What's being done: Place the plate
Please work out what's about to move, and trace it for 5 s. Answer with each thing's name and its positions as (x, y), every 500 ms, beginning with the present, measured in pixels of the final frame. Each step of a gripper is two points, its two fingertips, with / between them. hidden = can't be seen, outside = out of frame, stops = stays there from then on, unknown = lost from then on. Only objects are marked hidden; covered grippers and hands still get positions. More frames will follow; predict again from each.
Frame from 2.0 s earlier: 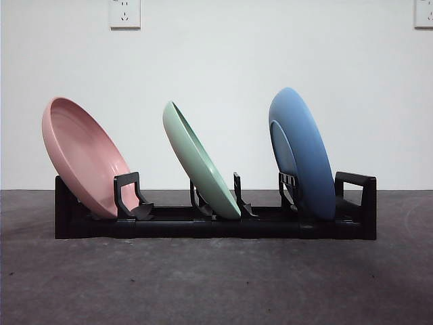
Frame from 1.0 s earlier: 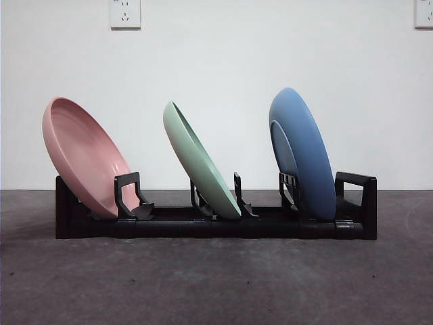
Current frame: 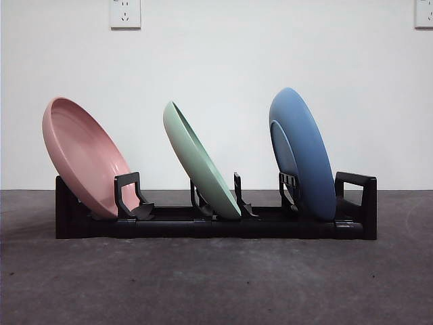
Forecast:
blue plate: (302, 154) (302, 154) (302, 154) (303, 151) (300, 69) (312, 22) (305, 91) (203, 221) (201, 255) (199, 270) (199, 270)
right gripper: outside (323, 17)/(352, 46) (268, 78)/(295, 98) (274, 98)/(285, 95) (272, 62)/(284, 58) outside outside (171, 245)/(175, 231) (183, 295)/(186, 279) (211, 240)/(223, 228) (264, 15)/(302, 24)

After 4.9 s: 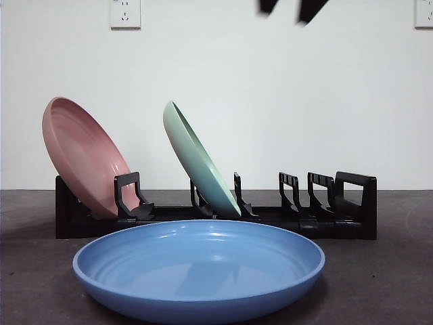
pink plate: (89, 158) (89, 158) (85, 147) (85, 112) (90, 47) (80, 32) (79, 72) (128, 141) (179, 218) (195, 252) (196, 257)
left gripper: outside (46, 63)/(84, 65) (53, 79)/(71, 80) (52, 62)/(58, 64) (44, 22)/(50, 24) outside outside outside (70, 187)/(82, 184) (74, 209)/(102, 201) (60, 197)/(109, 180)

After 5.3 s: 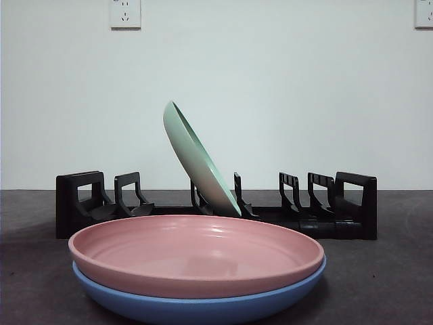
green plate: (201, 161) (201, 161) (201, 161) (200, 154) (203, 85) (232, 2) (255, 34) (225, 138) (192, 220) (186, 241) (197, 245)
right gripper: outside (195, 15)/(224, 30) (155, 85)/(185, 106) (158, 98)/(177, 104) (164, 87)/(175, 85) outside outside (164, 107)/(172, 98) (133, 223)/(143, 210) (92, 202)/(130, 191) (144, 95)/(210, 93)

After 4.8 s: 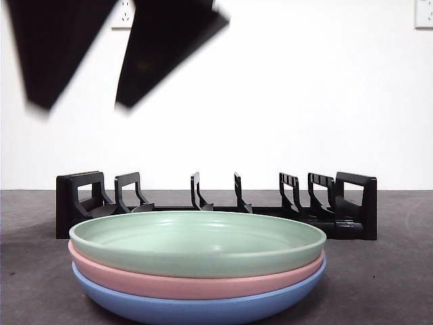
right gripper: (39, 110)/(123, 108) (321, 68)/(358, 66) (386, 64)/(403, 63) (409, 62)/(416, 62) (409, 62)/(416, 62) (409, 62)/(416, 62) (409, 62)/(416, 62) (424, 46)/(429, 47) outside outside outside

